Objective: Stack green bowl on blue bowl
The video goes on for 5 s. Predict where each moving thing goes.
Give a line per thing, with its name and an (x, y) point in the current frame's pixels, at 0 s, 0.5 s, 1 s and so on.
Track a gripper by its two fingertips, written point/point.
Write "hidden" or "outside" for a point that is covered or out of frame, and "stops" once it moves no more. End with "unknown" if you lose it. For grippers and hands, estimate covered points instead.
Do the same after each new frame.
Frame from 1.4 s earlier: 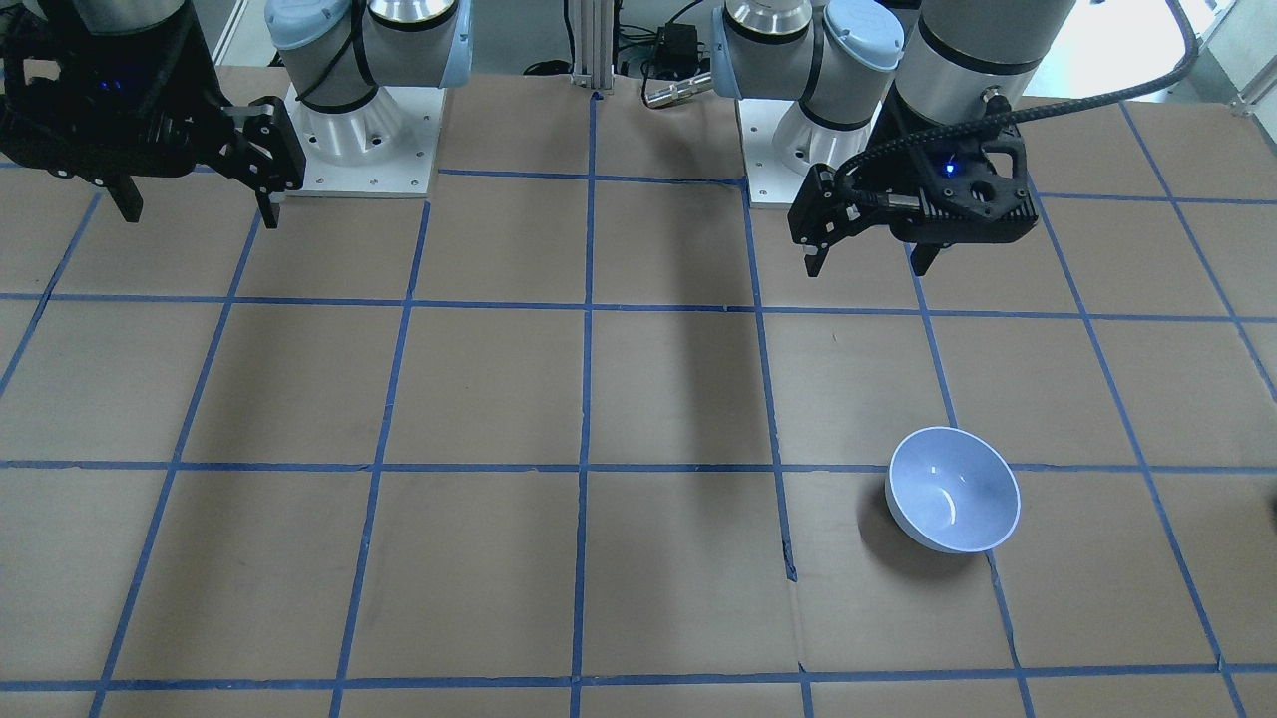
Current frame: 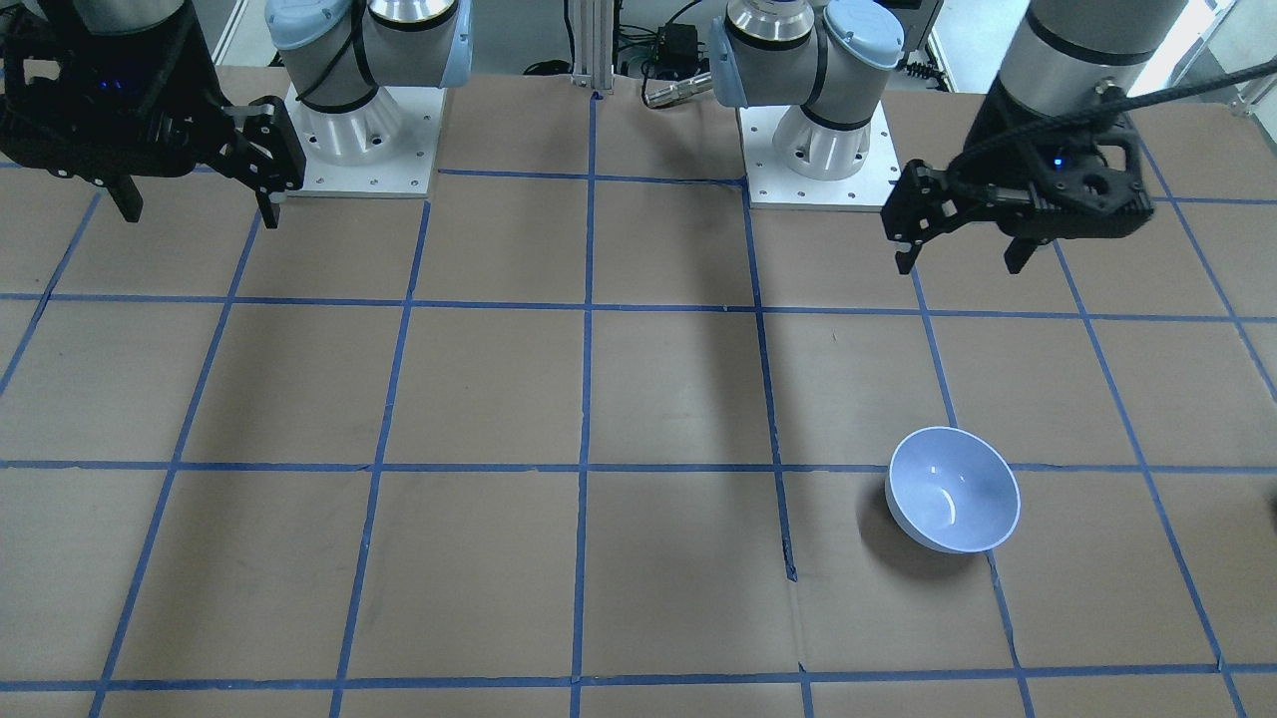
robot's left gripper: (1024, 271)/(925, 272) (1162, 288)/(1067, 278) (1240, 314)/(1152, 292) outside/(1227, 314) outside/(1256, 328) outside outside outside outside outside outside

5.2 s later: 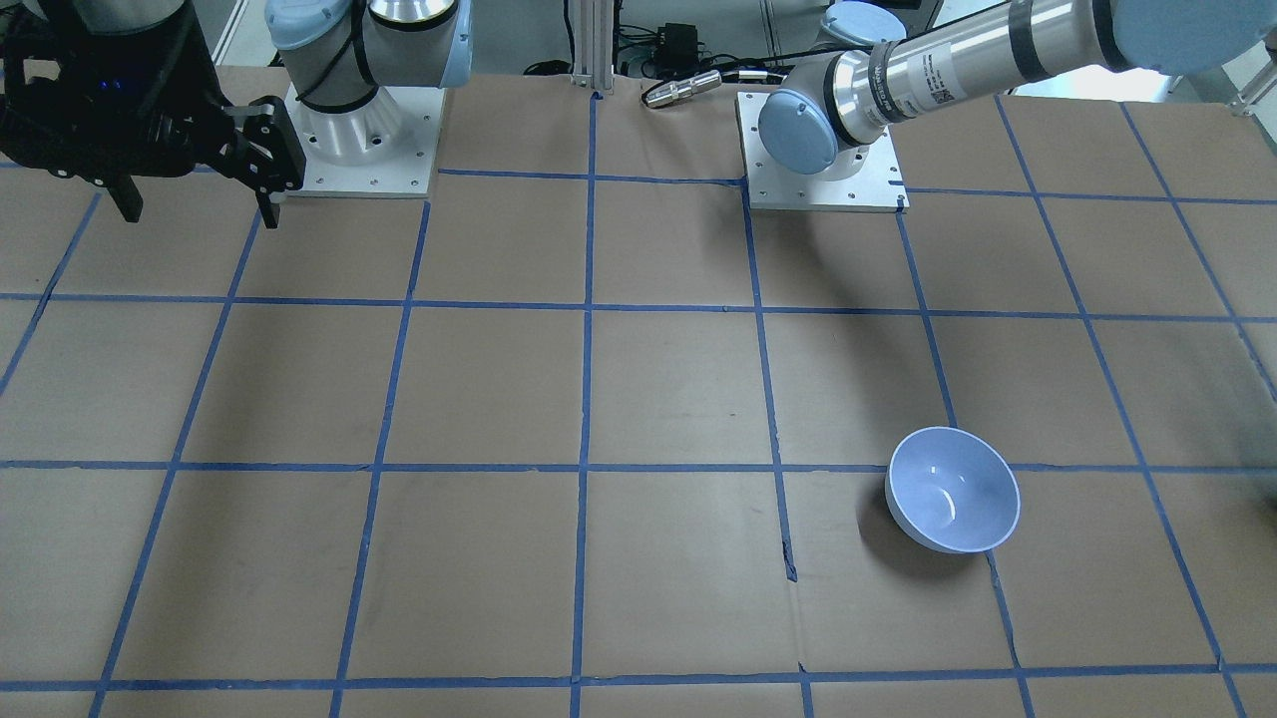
green bowl: hidden hidden hidden hidden hidden hidden hidden hidden (1101, 499) (1061, 488) (1011, 475)
robot's left gripper: outside outside outside outside outside outside outside outside (1103, 445)/(1102, 441) (981, 428)/(980, 424) (956, 424)/(955, 420)

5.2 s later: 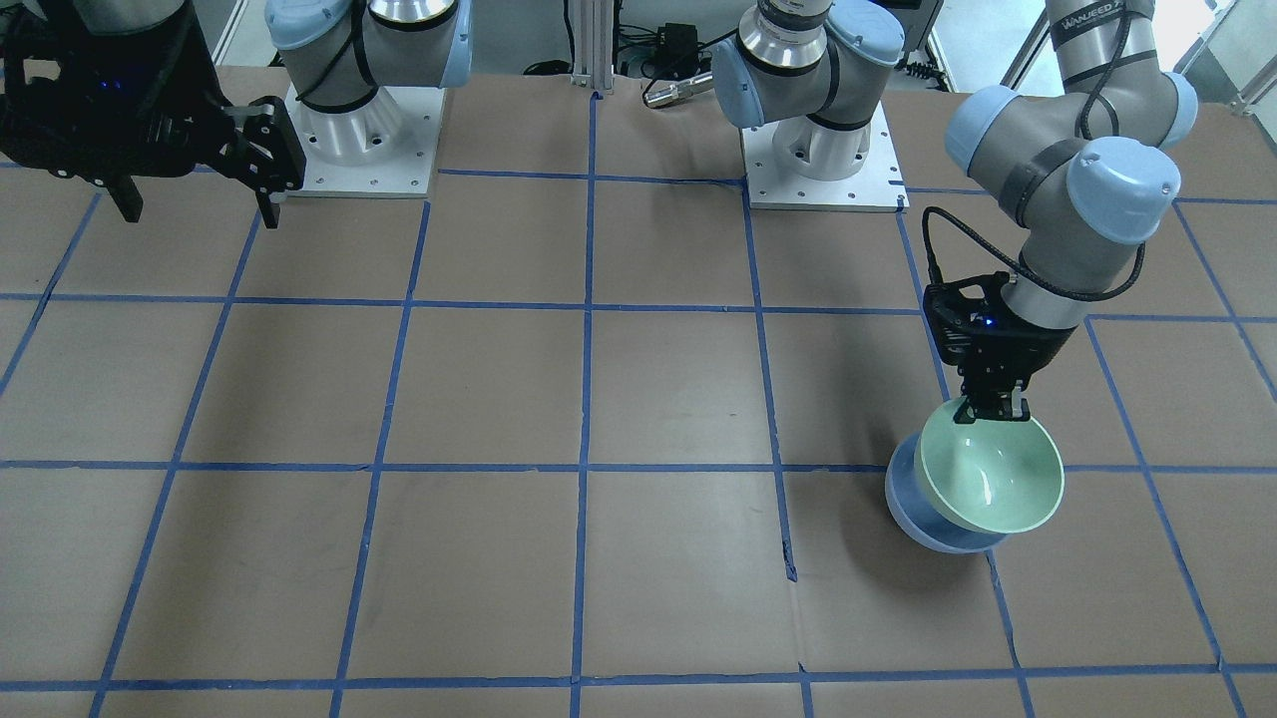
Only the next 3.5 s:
green bowl: (988, 469) (975, 476) (963, 483) stops
robot's left gripper: (960, 420)/(958, 417) (962, 427)/(953, 402) (981, 434)/(950, 371) (990, 402)/(930, 337) (990, 366)/(909, 305) (968, 319)/(872, 286) (924, 264)/(830, 260) (925, 244)/(831, 243)

